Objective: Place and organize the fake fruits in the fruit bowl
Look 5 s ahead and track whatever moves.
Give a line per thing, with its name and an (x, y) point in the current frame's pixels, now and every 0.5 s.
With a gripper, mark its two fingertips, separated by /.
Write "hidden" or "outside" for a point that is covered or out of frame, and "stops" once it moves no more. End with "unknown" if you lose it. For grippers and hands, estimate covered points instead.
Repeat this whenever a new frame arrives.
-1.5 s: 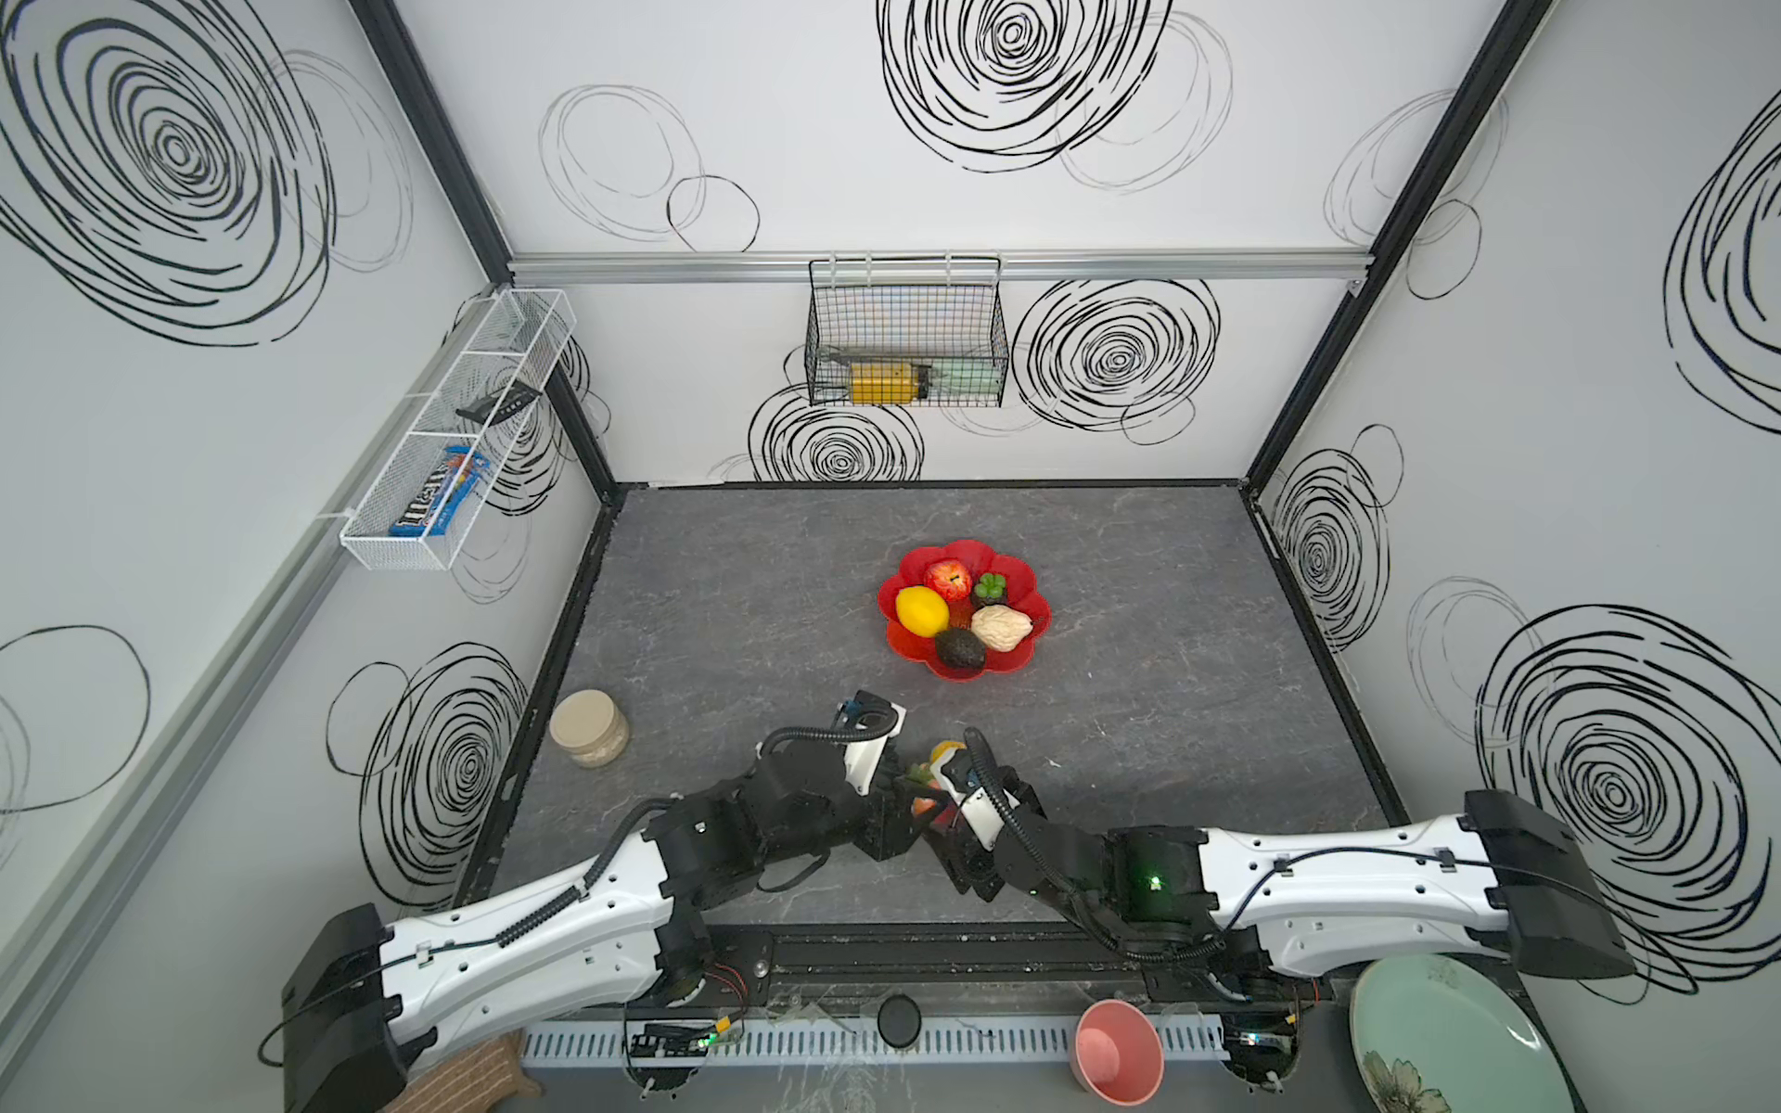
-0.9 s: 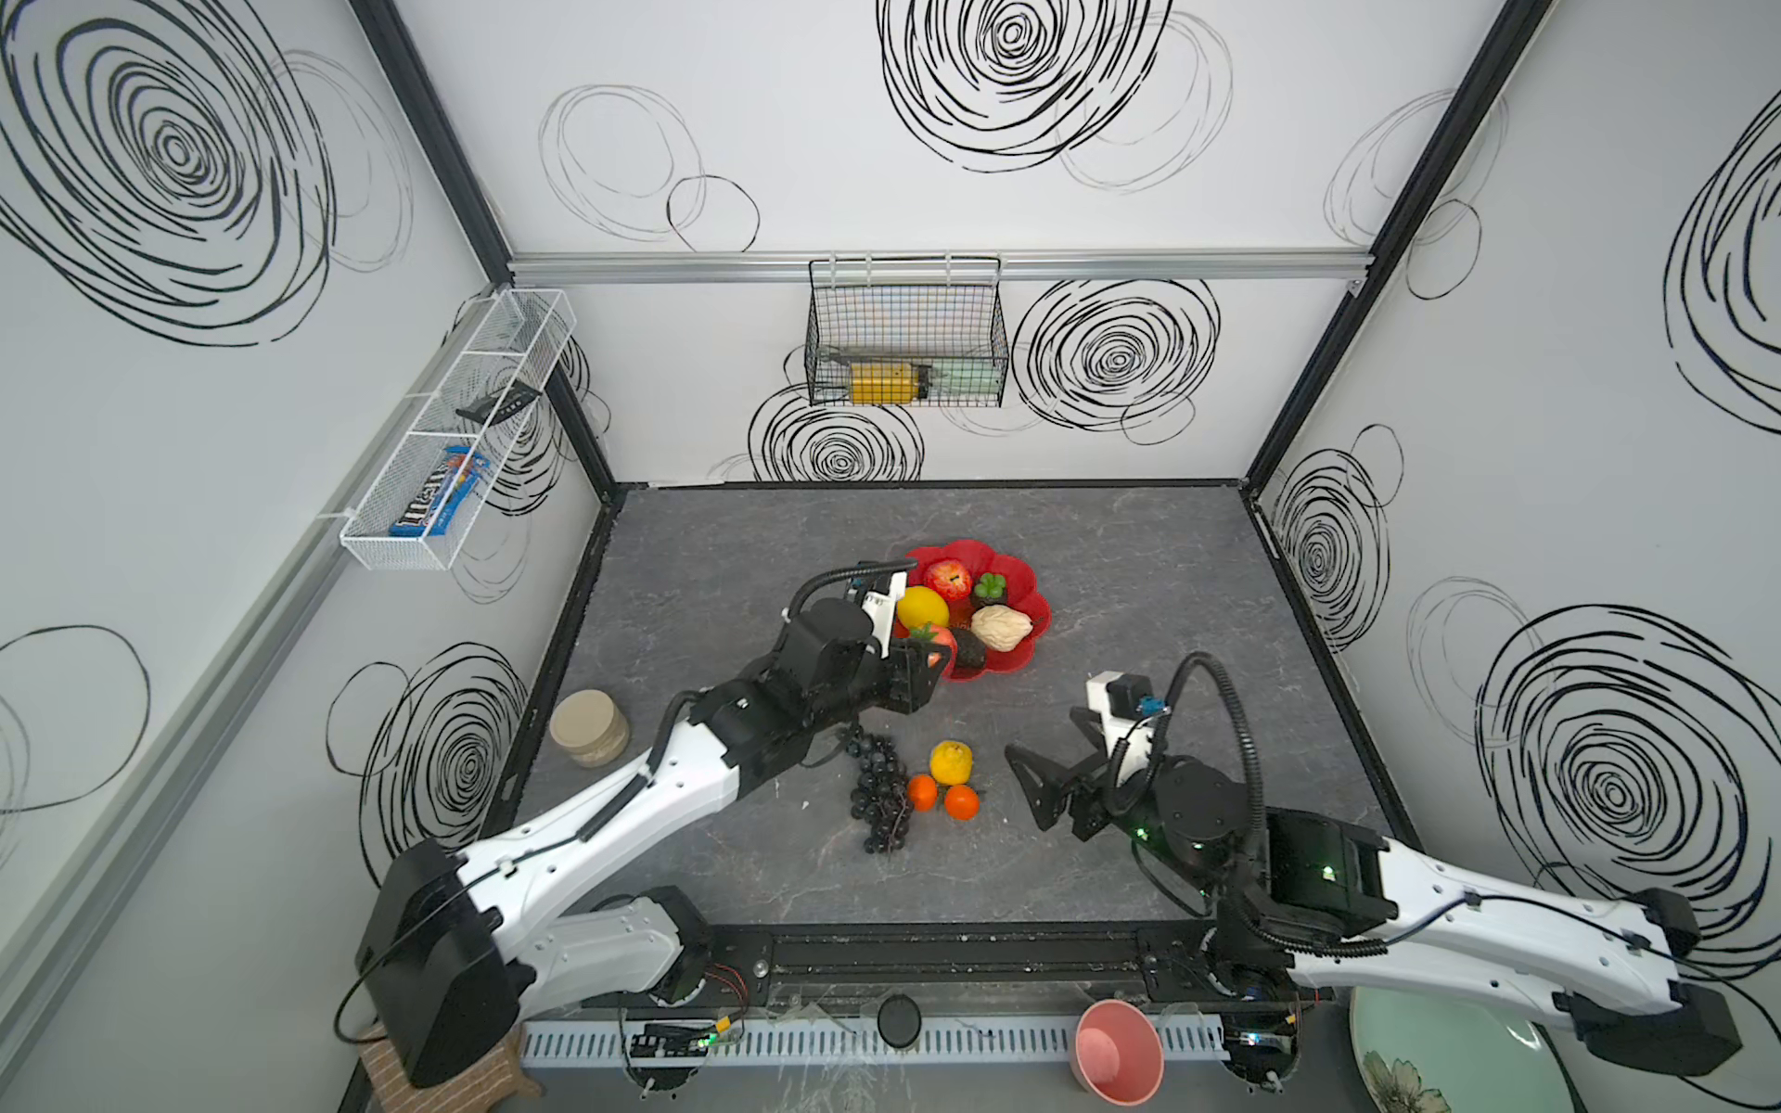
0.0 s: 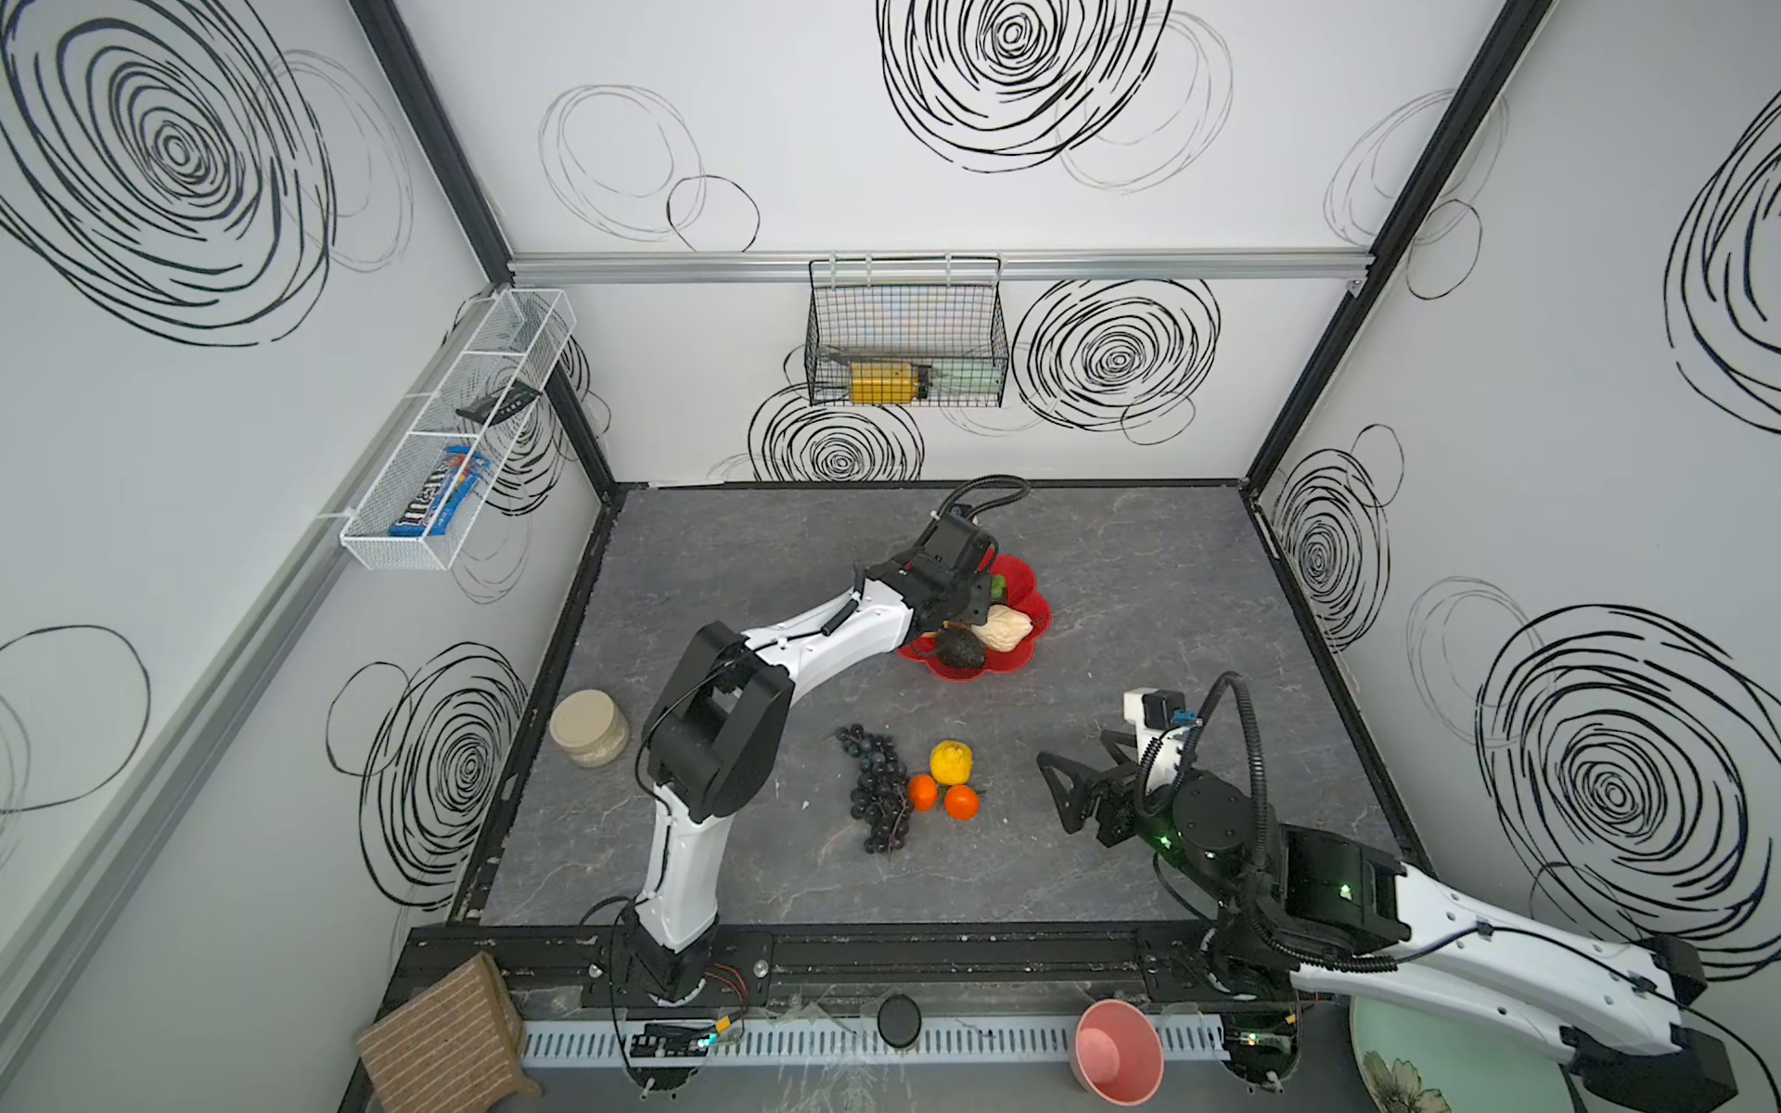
small round yellow fruit: (952, 762) (952, 762) (952, 762) (952, 762) (952, 762) (952, 762) hidden hidden hidden hidden (1016, 629)
robot's left gripper: (952, 586)/(985, 592) (946, 599)/(979, 605) (942, 598)/(985, 606) (939, 580)/(991, 590) (879, 651)/(932, 659) (808, 728)/(858, 732) (784, 729)/(833, 731) stops
robot's right gripper: (1038, 757)/(1100, 737) (1037, 761)/(1098, 742) (1036, 763)/(1097, 745) (1035, 765)/(1095, 747) (1029, 758)/(1092, 747) (984, 789)/(1039, 774) (948, 765)/(1007, 753) (926, 763)/(980, 753) (929, 766)/(972, 758) (937, 750)/(976, 742) (993, 644)/(1032, 641)

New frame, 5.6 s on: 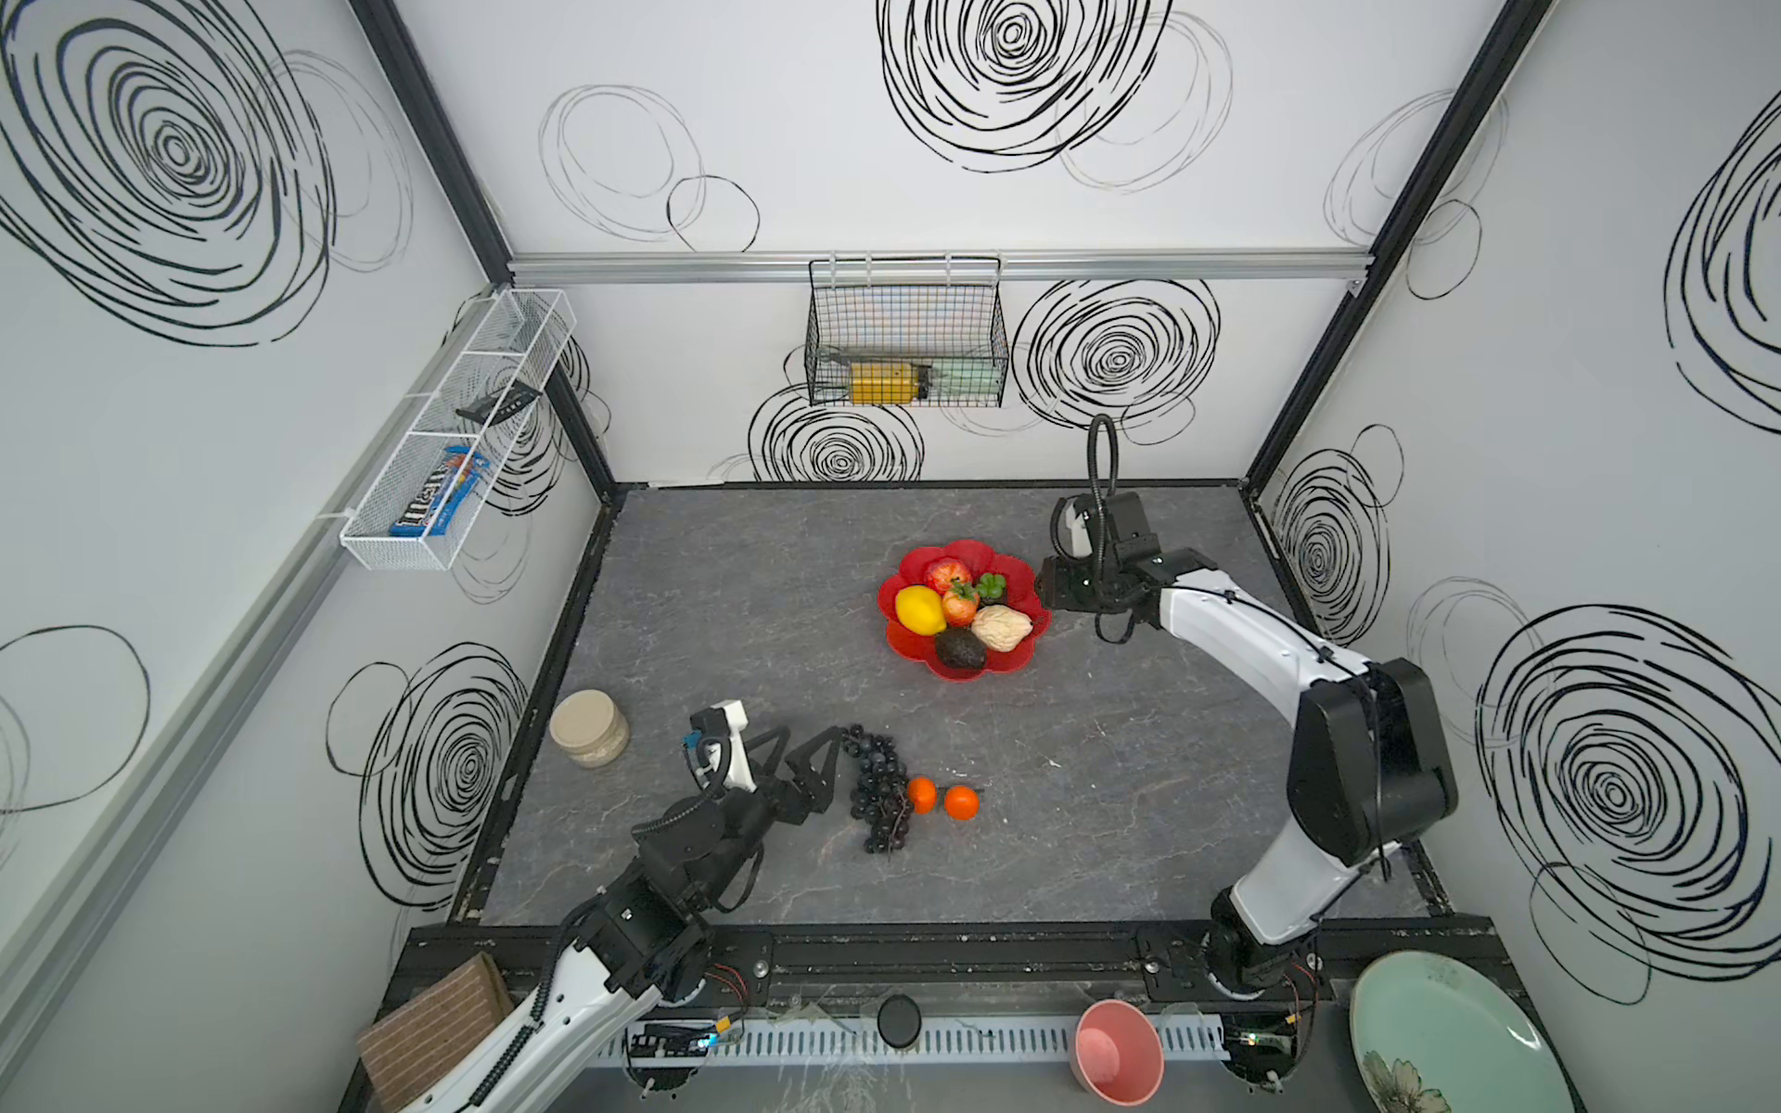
robot's left gripper: (787, 728)/(837, 730) (786, 727)/(835, 728) (785, 726)/(833, 727) (785, 725)/(832, 726) (784, 725)/(831, 725) (785, 726)/(832, 726) (797, 742)/(854, 732) (827, 733)/(897, 738) (881, 781)/(954, 811) (951, 772)/(1011, 815) (957, 775)/(1016, 824)
robot's right gripper: (1038, 584)/(1075, 587) (1026, 581)/(1061, 583) (1010, 587)/(1046, 587) (1007, 587)/(1045, 586) (1004, 587)/(1048, 586) (1002, 574)/(1051, 572) (1007, 606)/(1060, 599) (1050, 710)/(1098, 707) (1049, 748)/(1091, 751) (1082, 731)/(1122, 736) (1092, 734)/(1134, 741)

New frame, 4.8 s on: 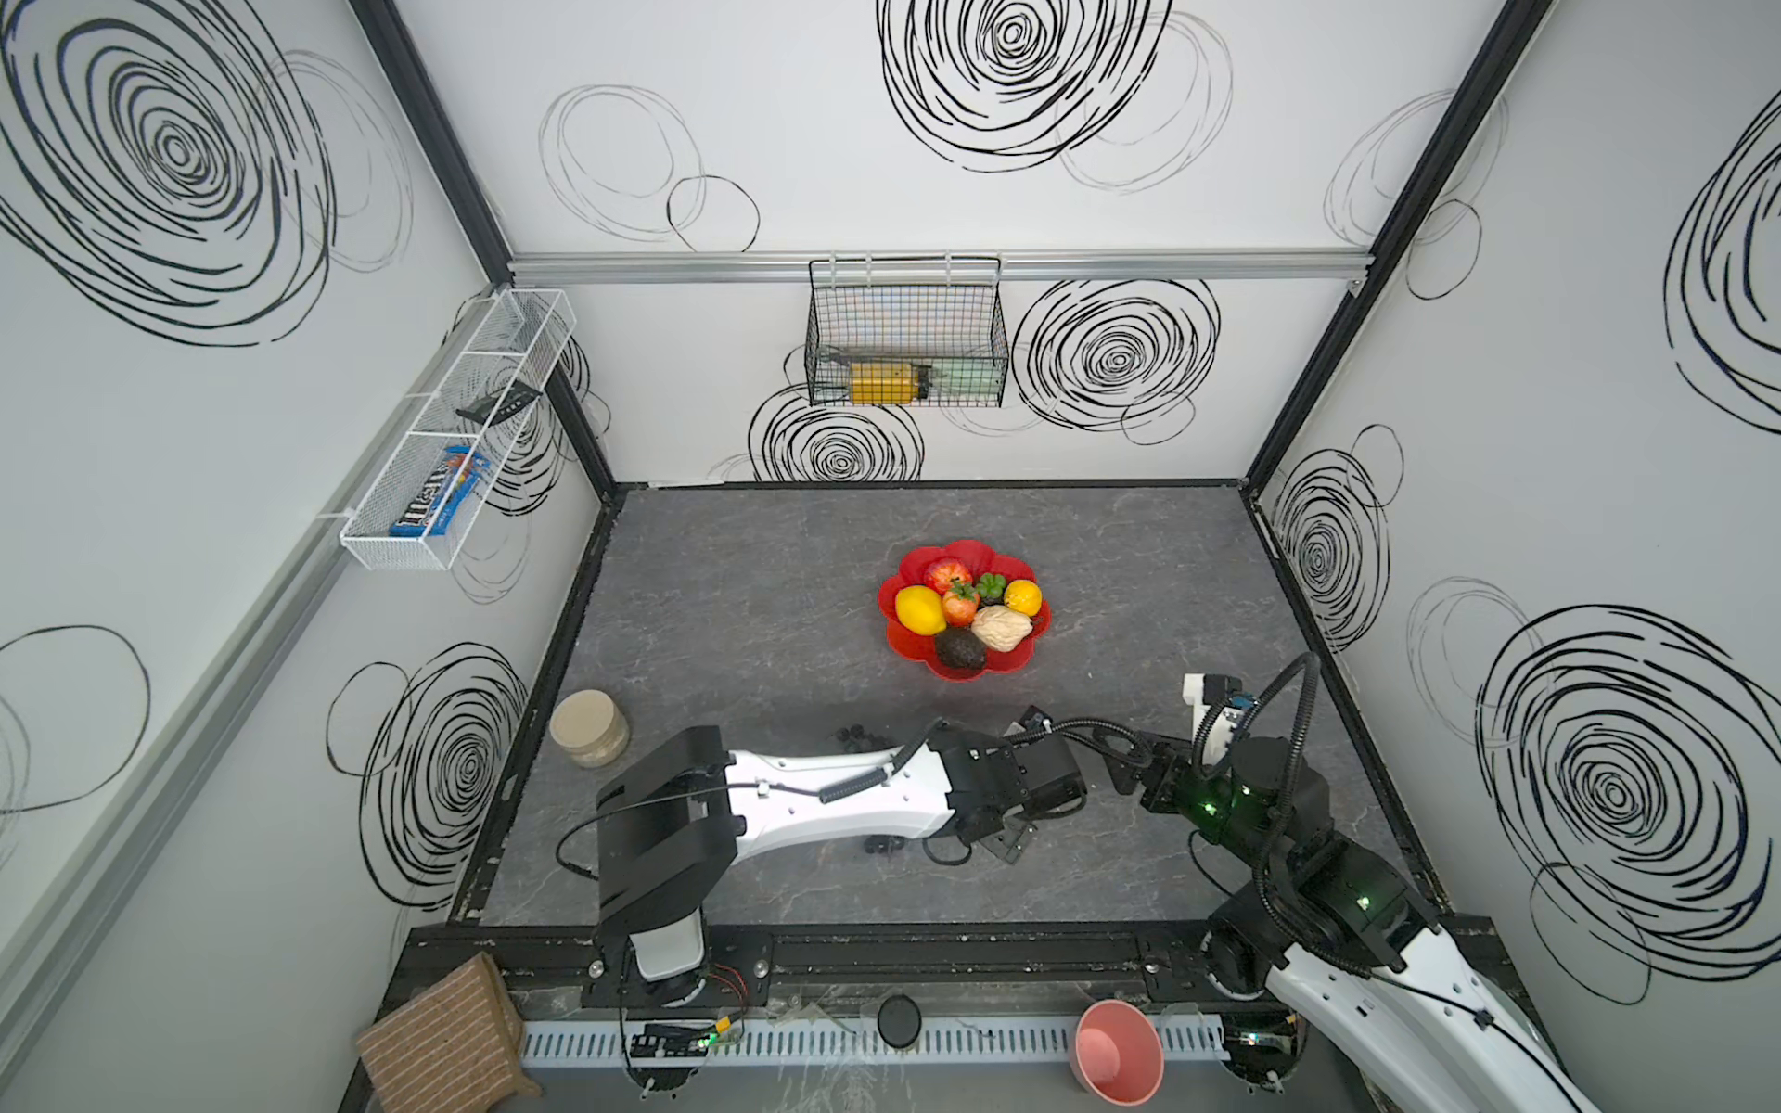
pair of orange tangerines: hidden hidden hidden hidden hidden (952, 846) (952, 846) (946, 846) (942, 849) (938, 851) (974, 746)
robot's left gripper: (958, 777)/(1014, 823) (956, 773)/(1011, 816) (947, 778)/(992, 812) (946, 788)/(980, 815) (955, 778)/(988, 799) (953, 770)/(986, 788) (928, 783)/(965, 802) (835, 726)/(880, 734) (802, 733)/(851, 737) stops
robot's right gripper: (1092, 732)/(1133, 739) (1091, 735)/(1134, 742) (1095, 735)/(1139, 743) (1095, 734)/(1138, 742) (1087, 736)/(1131, 744) (1057, 756)/(1104, 767) (1009, 796)/(1051, 801) (926, 855)/(967, 848) (927, 879)/(962, 871) (944, 881)/(950, 879) (987, 772)/(992, 772)

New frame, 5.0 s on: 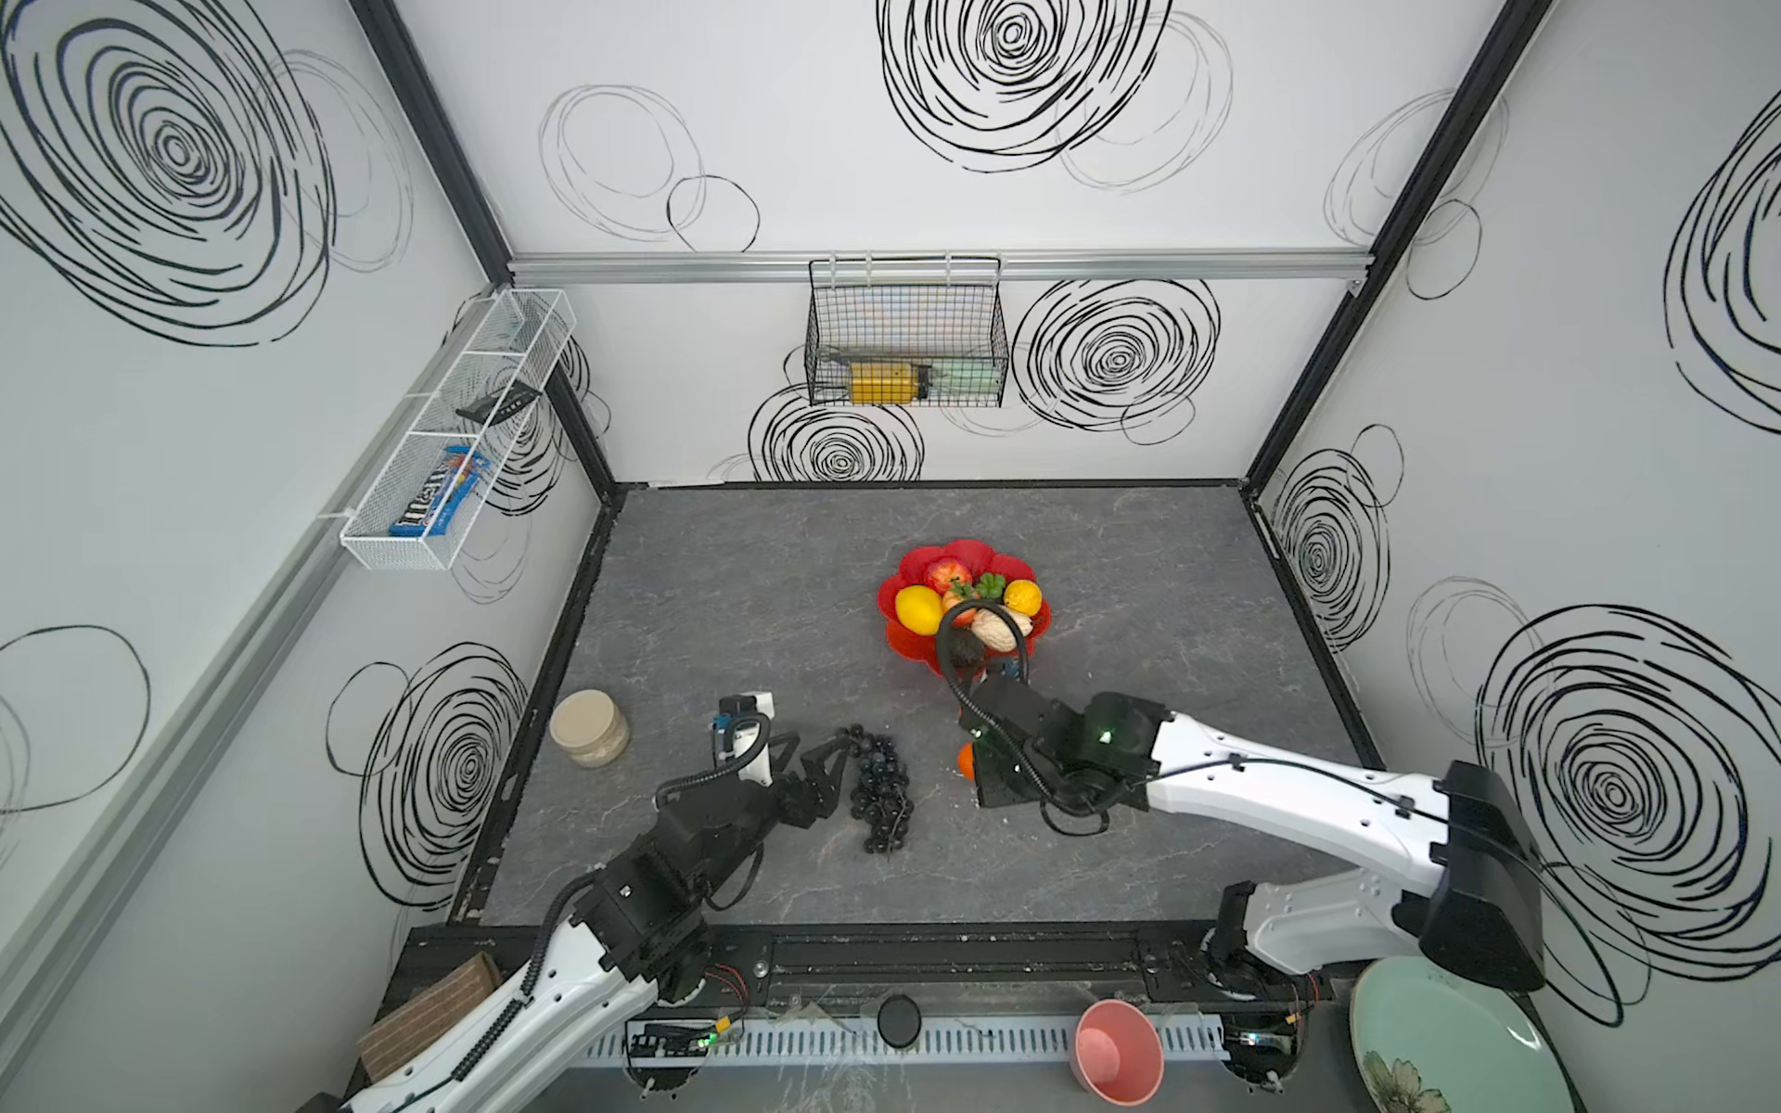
pair of orange tangerines: (974, 746) (1019, 595) (996, 545) (948, 578) (911, 607) (915, 621) stops
robot's left gripper: (797, 735)/(847, 742) (807, 735)/(856, 749) (805, 734)/(856, 750) (800, 732)/(851, 746) (798, 730)/(848, 744) (798, 730)/(848, 744) (797, 729)/(848, 744) (798, 733)/(850, 746) (806, 755)/(861, 761) (834, 766)/(904, 777) (850, 797)/(919, 811)
robot's right gripper: (987, 772)/(992, 771) (1030, 625)/(1035, 624) (1005, 572)/(1009, 571) (924, 609)/(927, 607) (940, 635)/(943, 633) (945, 649)/(948, 646) (941, 644)/(956, 633) (946, 604)/(970, 590) (998, 629)/(1041, 611) (1029, 715)/(1072, 704) (1037, 740)/(1080, 731)

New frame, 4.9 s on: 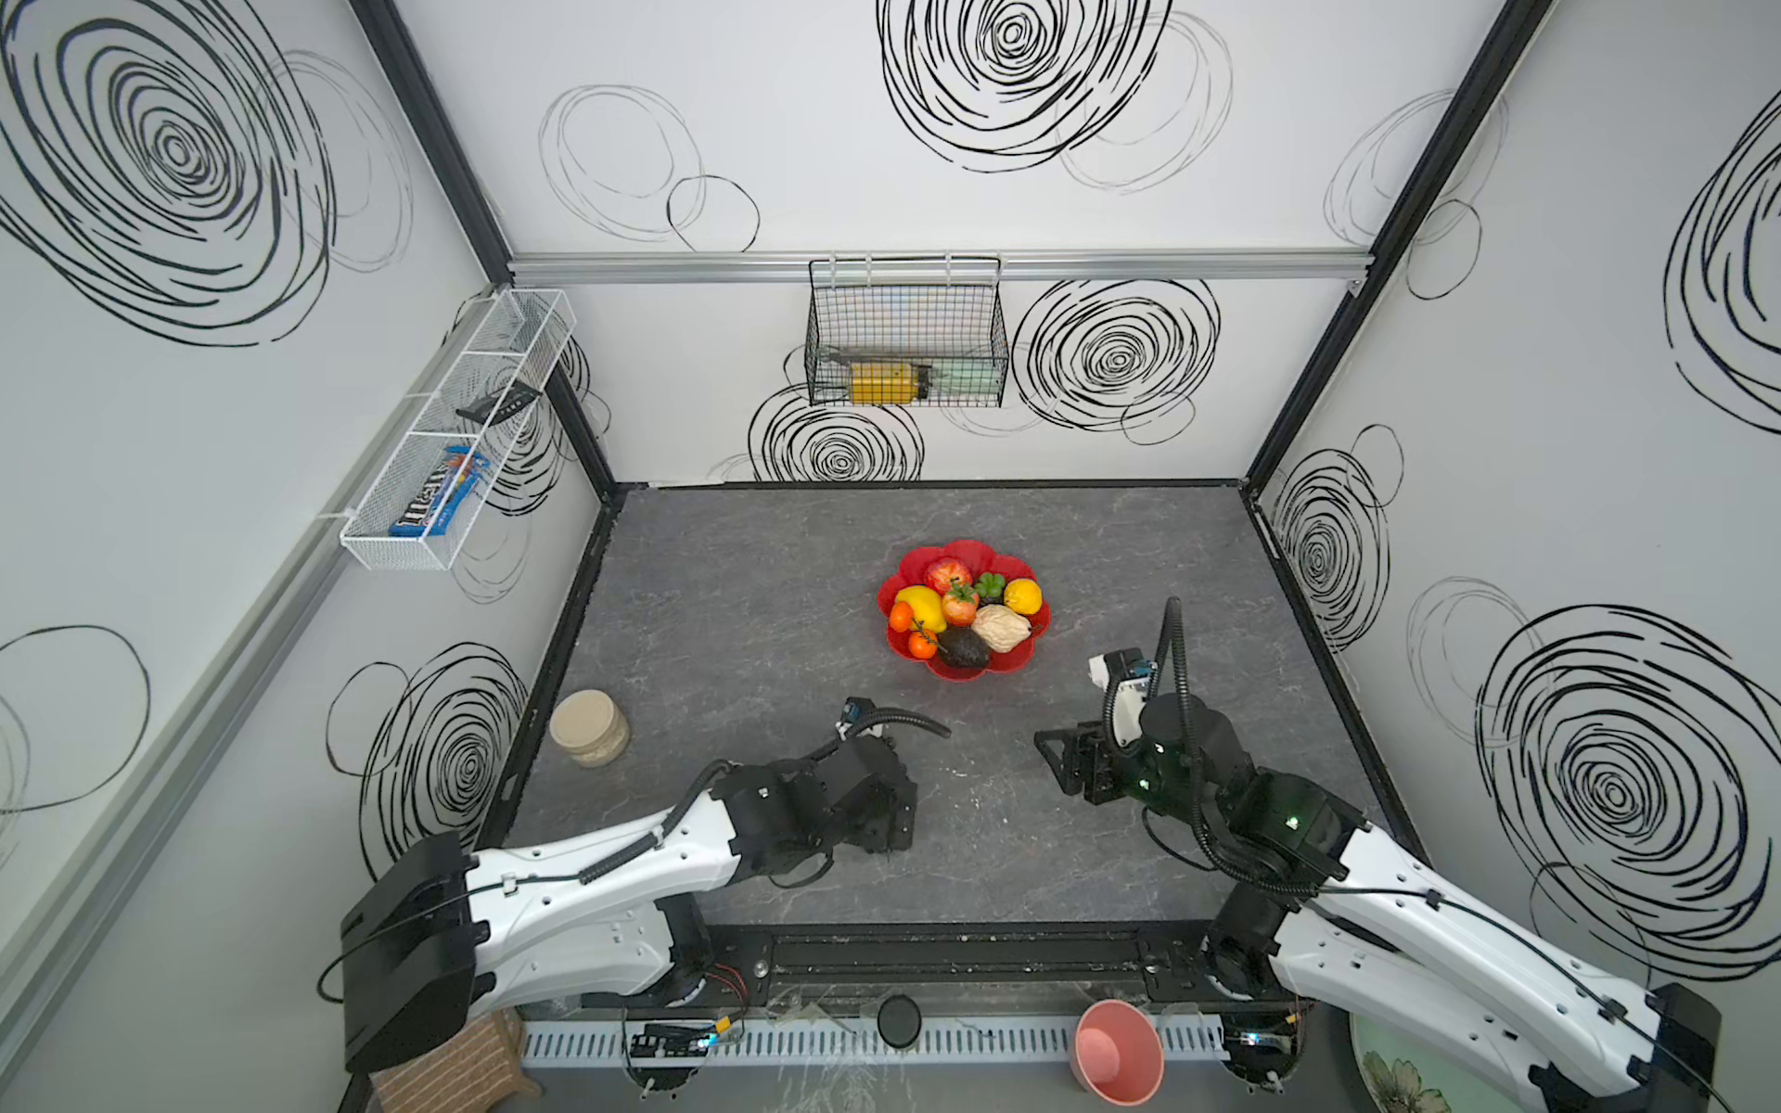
robot's left gripper: (845, 791)/(915, 804) (902, 781)/(971, 798) (893, 758)/(961, 772) (808, 775)/(876, 772) (798, 793)/(864, 787) (802, 799)/(866, 792) (801, 804)/(866, 797) (803, 802)/(867, 795) (802, 804)/(866, 797) (803, 802)/(866, 795) (792, 775)/(851, 768)
robot's right gripper: (1035, 739)/(1078, 730) (1040, 740)/(1083, 730) (1032, 759)/(1073, 749) (956, 849)/(983, 832) (908, 835)/(936, 822) (909, 818)/(930, 810) (899, 808)/(914, 802) (896, 804)/(905, 801) (885, 811)/(895, 806) (881, 806)/(884, 805) (907, 711)/(910, 710)

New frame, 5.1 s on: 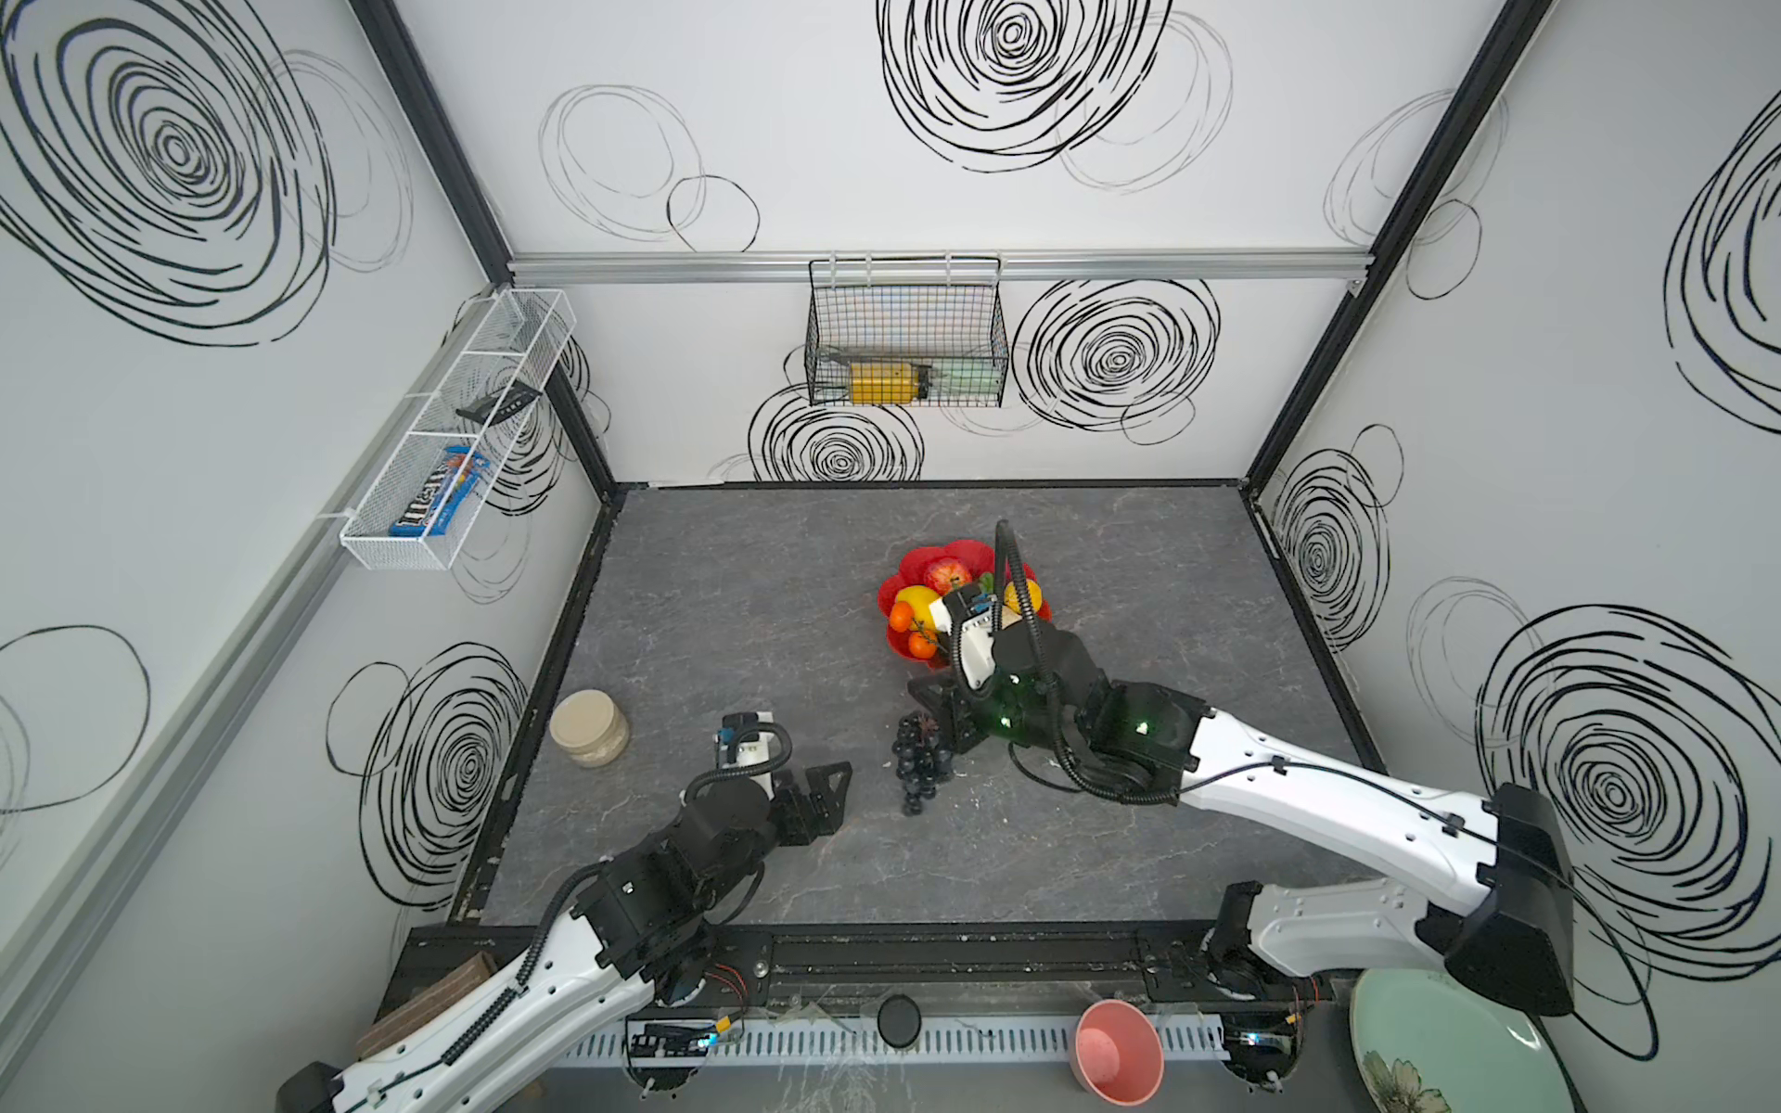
bunch of dark grapes: (918, 760) (957, 618) (949, 552) (938, 533) (927, 542) (922, 545) (919, 545) (916, 545) (924, 541) stops
robot's right gripper: (913, 683)/(915, 681) (968, 553)/(971, 552) (971, 477)/(974, 476) (937, 453)/(939, 453) (923, 457)/(925, 457) (917, 464)/(919, 464) (912, 475)/(915, 475) (916, 472)/(919, 471) (945, 467)/(948, 467) (960, 507)/(962, 507) (972, 515)/(975, 515)

